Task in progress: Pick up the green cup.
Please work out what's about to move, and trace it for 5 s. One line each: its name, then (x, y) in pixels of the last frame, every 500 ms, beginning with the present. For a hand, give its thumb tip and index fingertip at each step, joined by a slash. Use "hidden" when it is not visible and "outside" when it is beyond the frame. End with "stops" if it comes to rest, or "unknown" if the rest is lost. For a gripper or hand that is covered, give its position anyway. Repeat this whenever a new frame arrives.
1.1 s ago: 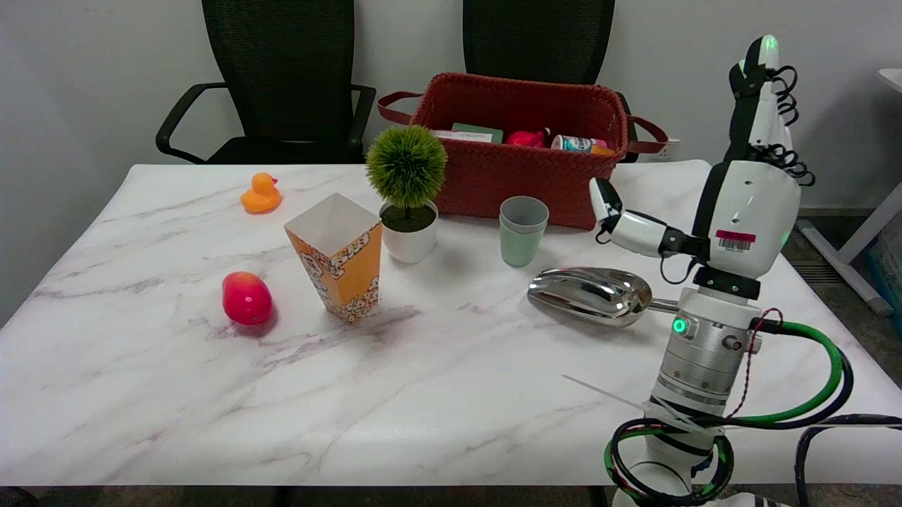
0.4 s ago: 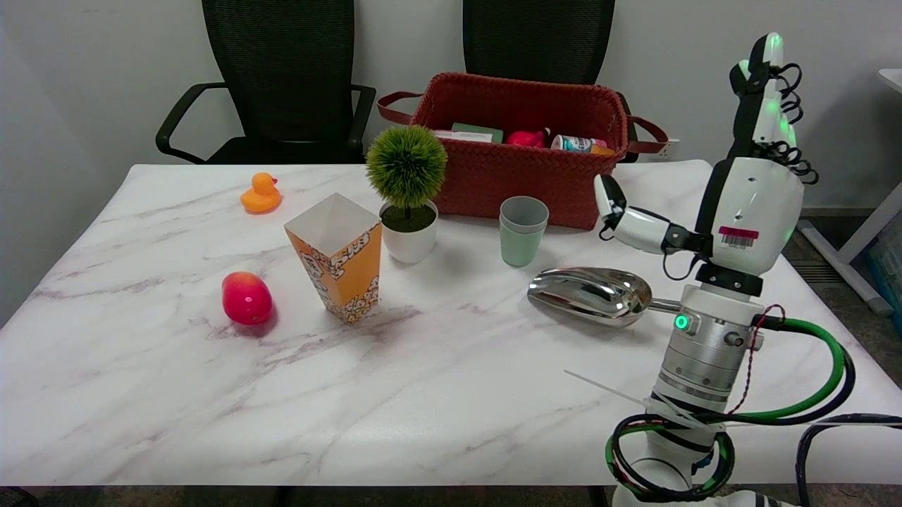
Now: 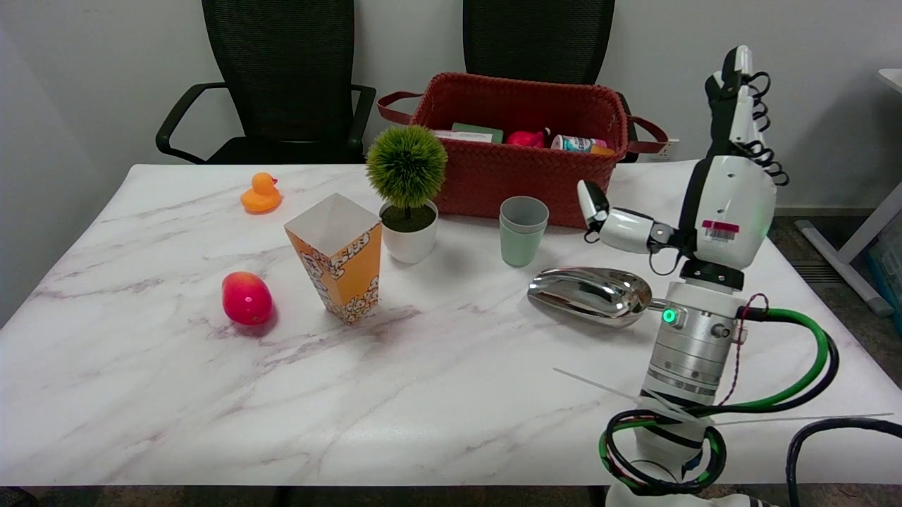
robot hand: (584, 183)/(743, 48) (548, 186)/(691, 69) (522, 179)/(654, 85) (503, 182)/(625, 105) (494, 189)/(607, 123) (491, 199)/(598, 139) (495, 210)/(596, 148) (496, 213)/(591, 156) (496, 214)/(582, 165) (495, 220)/(576, 173) (492, 224)/(571, 180)

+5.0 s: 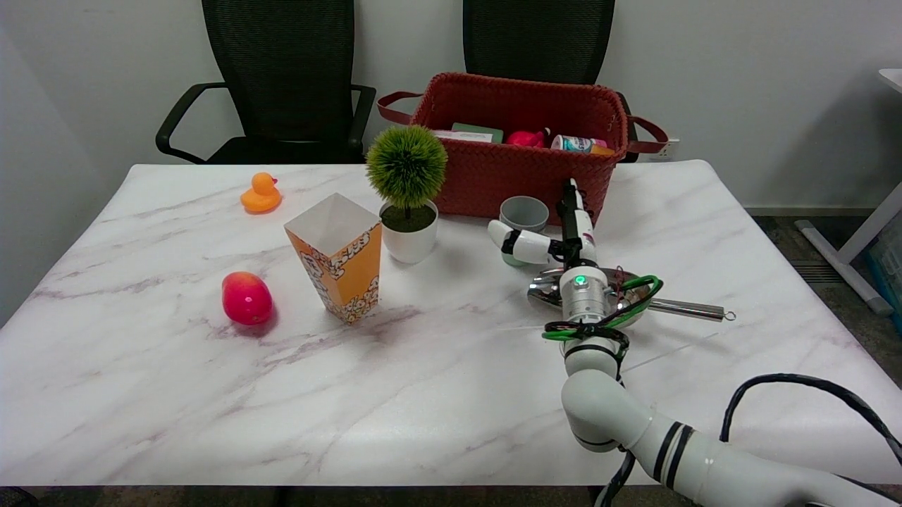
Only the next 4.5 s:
green cup: (523, 231) (523, 231) (523, 231) (519, 233) (513, 236) (512, 237) (506, 240) (505, 238) (510, 220) (514, 206)
robot hand: (492, 224)/(571, 180) (490, 228)/(567, 186) (488, 232)/(564, 191) (487, 232)/(561, 193) (486, 230)/(559, 193) (485, 232)/(552, 194) (482, 235)/(527, 207) (482, 226)/(522, 205) (484, 206)/(527, 185) (488, 193)/(528, 169)

